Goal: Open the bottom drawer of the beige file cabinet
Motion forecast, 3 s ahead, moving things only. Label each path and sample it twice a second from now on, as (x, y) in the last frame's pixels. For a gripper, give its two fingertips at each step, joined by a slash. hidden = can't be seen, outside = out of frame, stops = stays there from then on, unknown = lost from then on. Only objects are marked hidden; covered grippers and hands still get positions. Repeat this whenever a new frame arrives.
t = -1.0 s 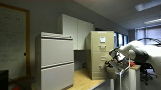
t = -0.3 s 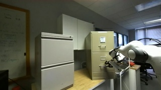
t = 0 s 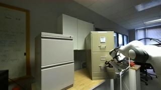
beige file cabinet drawer: (103, 62) (104, 63) (107, 65) (111, 68) (114, 70) (115, 71) (115, 71)
gripper: (106, 67)/(105, 66) (107, 68)/(106, 67) (110, 71)/(110, 69) (116, 76)/(116, 74) (125, 84)/(123, 79) (129, 89)/(124, 79) (132, 87)/(126, 79)

